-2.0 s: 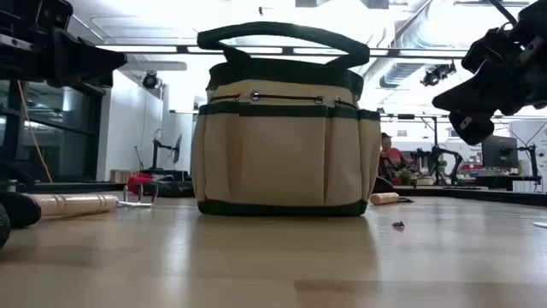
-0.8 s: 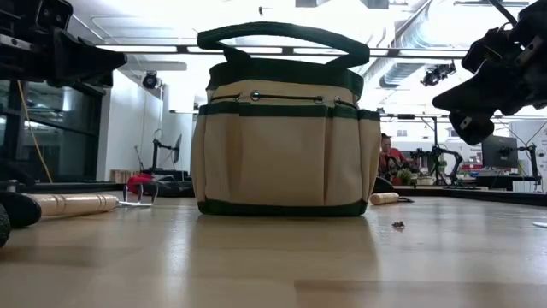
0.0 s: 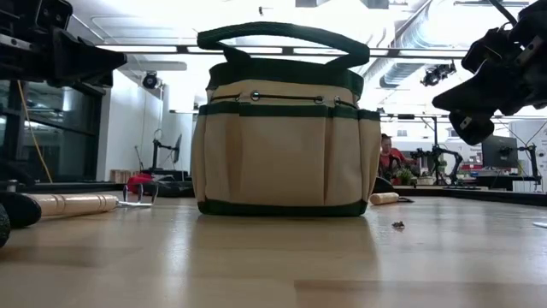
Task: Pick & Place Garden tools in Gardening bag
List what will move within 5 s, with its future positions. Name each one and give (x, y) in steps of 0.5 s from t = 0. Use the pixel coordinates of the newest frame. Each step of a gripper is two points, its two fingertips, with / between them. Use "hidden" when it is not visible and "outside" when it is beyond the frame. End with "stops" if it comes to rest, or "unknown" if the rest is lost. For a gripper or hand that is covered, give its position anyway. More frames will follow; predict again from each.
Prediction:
robot's right gripper: (434, 105)/(434, 105) (434, 104)/(434, 104) (434, 105)/(434, 105) (437, 101)/(437, 101) (454, 93)/(454, 93) (476, 85)/(476, 85) (494, 91)/(494, 91) outside outside outside outside

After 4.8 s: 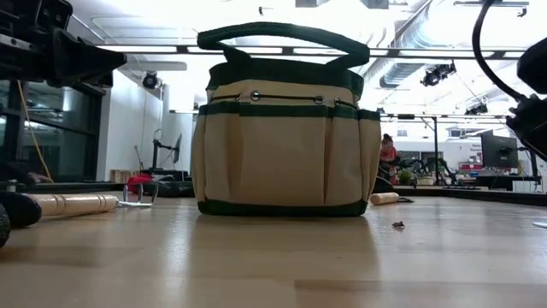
robot's right gripper: outside outside outside outside outside (544, 220)/outside outside outside outside outside outside

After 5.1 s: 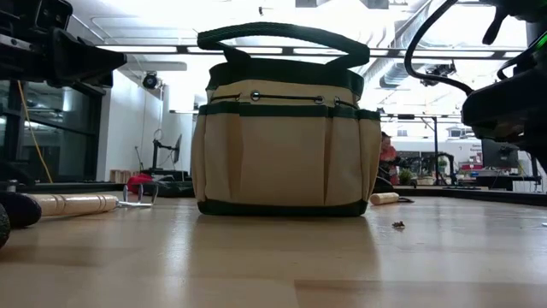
wide trowel with wooden handle: (545, 225) (545, 227) (537, 228) (524, 225) (519, 205) (518, 184) (494, 178) (451, 147) (427, 104) (393, 62) (385, 57)
robot's right gripper: outside outside (544, 226)/(544, 226) (500, 210)/(500, 210) (480, 174)/(480, 175) (483, 154)/(483, 154) (454, 114)/(454, 114) (446, 90)/(446, 90) (437, 55)/(437, 55) (408, 17)/(408, 17) (392, 9)/(392, 10)

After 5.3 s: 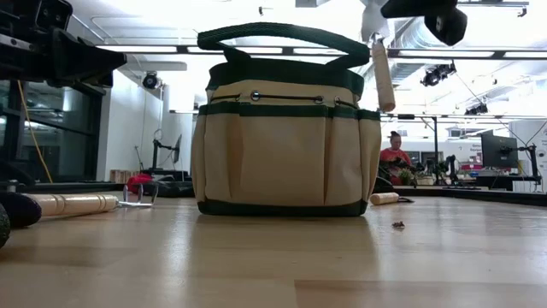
wide trowel with wooden handle: (379, 54) (370, 55) (361, 57) (352, 58) (354, 58) (357, 66) (358, 69) (360, 74) (359, 78) (356, 85) (355, 92)
robot's right gripper: (382, 14)/(382, 14) (362, 11)/(362, 11) (357, 22)/(357, 22) (342, 16)/(342, 16) (346, 16)/(346, 16) (350, 22)/(350, 22) (353, 23)/(353, 23) (354, 30)/(354, 30) (355, 31)/(355, 31) (349, 42)/(349, 42) (347, 48)/(347, 48)

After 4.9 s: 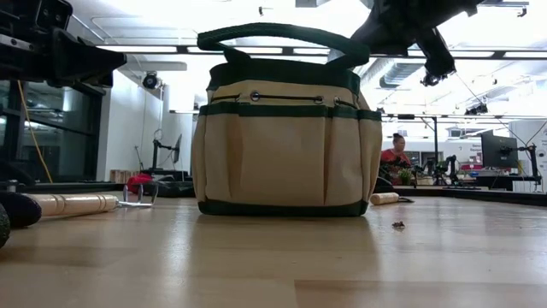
wide trowel with wooden handle: (354, 92) (360, 94) (364, 87) (370, 79) (377, 80) stops
beige and green gardening bag: (285, 133) (290, 132) (295, 132) stops
robot's right gripper: (346, 49)/(346, 49) (354, 44)/(354, 44) (362, 44)/(362, 44) (374, 12)/(374, 12) (390, 27)/(390, 27) (407, 54)/(407, 54) (399, 46)/(399, 46) (405, 53)/(405, 53) (419, 106)/(422, 109) (388, 128)/(411, 141) (371, 154)/(397, 166)

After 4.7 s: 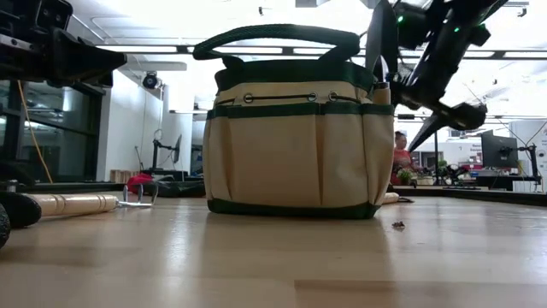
narrow trowel with wooden handle: (381, 198) (381, 198) (381, 198) (381, 198) (381, 198) (381, 198) (389, 198) (393, 196) (397, 164) (408, 131) (440, 117)
robot's right gripper: (379, 139)/(405, 152) (374, 165)/(401, 175) (381, 178)/(408, 187) (395, 186)/(422, 193) (385, 192)/(413, 199) (383, 197)/(406, 204) (393, 201)/(402, 203) (391, 199)/(397, 201) (382, 154)/(387, 155) (396, 125)/(399, 129) (430, 103)/(427, 106)

